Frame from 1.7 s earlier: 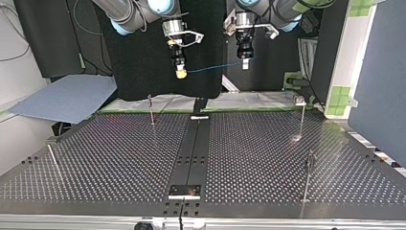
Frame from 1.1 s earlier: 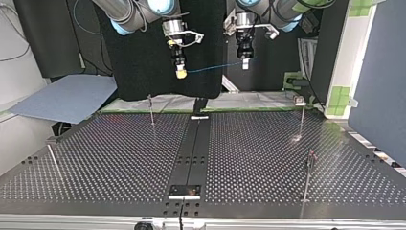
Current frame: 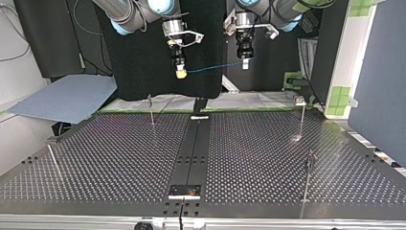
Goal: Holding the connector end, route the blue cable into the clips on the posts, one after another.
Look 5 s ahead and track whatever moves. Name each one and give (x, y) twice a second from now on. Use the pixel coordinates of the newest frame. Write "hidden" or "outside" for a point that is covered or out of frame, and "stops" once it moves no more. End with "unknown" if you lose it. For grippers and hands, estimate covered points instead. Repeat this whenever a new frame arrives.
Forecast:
blue cable: (217, 66) (217, 66) (217, 66) (217, 66) (218, 65) (221, 62) (221, 62) (222, 64) (224, 67) (225, 69) (228, 79)
robot's left gripper: (246, 70) (246, 70) (246, 70) (246, 70) (246, 70) (246, 67) (246, 67) (246, 67) (244, 63) (249, 64) (252, 81)
robot's right gripper: (183, 75) (183, 75) (183, 75) (183, 75) (183, 75) (187, 69) (187, 68) (187, 68) (185, 76) (192, 93) (191, 95)

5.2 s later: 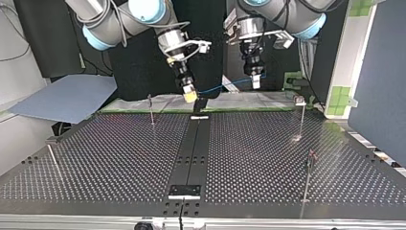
blue cable: (230, 84) (240, 95) (252, 104) (262, 114) (271, 124) (279, 130) (283, 134) (286, 138) (289, 142) (289, 149) (289, 154)
robot's left gripper: (257, 89) (277, 102) (295, 114) (310, 131) (324, 144) (333, 148) (336, 159) (337, 165) (339, 173) (340, 176) (343, 186)
robot's right gripper: (193, 98) (198, 108) (205, 114) (208, 122) (212, 129) (223, 137) (231, 140) (236, 142) (238, 147) (239, 152) (233, 157)

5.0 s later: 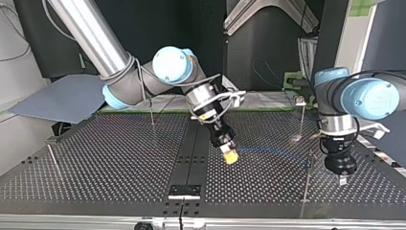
robot's left gripper: (343, 186) (338, 189) (335, 192) (334, 183) (333, 174) (328, 151) (330, 144) (320, 139) (318, 140) (322, 147) (323, 147)
robot's right gripper: (233, 157) (229, 163) (221, 166) stops

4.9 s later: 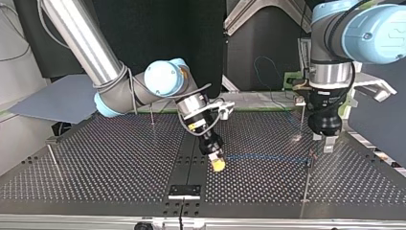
robot's left gripper: (323, 147) (320, 147) (291, 148) (283, 158) (283, 166) (281, 169) (282, 171) (286, 172) (286, 173) (271, 166) (253, 154)
robot's right gripper: (221, 164) (221, 164) (219, 164) (220, 165) (220, 164) (222, 164) (222, 164) (223, 163) (219, 163) (212, 161) (205, 148)

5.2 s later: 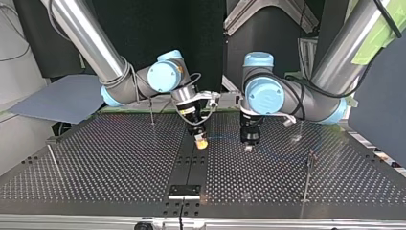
blue cable: (288, 156) (282, 149) (273, 144) (267, 140) (263, 134) (260, 130) (258, 126) (256, 125) (252, 123) (251, 121) (247, 121)
robot's left gripper: (248, 151) (239, 138) (227, 125) (219, 116) (219, 110) (210, 104) (207, 95) (203, 90) (195, 87) (190, 84) (178, 83)
robot's right gripper: (203, 142) (195, 132) (190, 123) (186, 115) (177, 105) (172, 96) (165, 91) (162, 83) (155, 79) (151, 79) (147, 80)

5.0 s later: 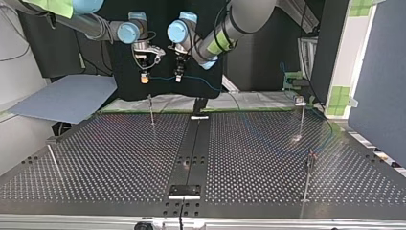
blue cable: (247, 121) (245, 120) (244, 120) (242, 120) (241, 120) (240, 121) (241, 120) (241, 121) (240, 123) (239, 125) (239, 127)
robot's left gripper: (178, 83) (173, 86) (164, 87) (159, 87) (161, 88) (160, 90) (160, 95) (161, 99) (162, 101) (163, 106) (164, 111)
robot's right gripper: (147, 80) (142, 85) (135, 85) (134, 88) (136, 87) (132, 88) (132, 93) (130, 94) (129, 95) (127, 99) (127, 101)

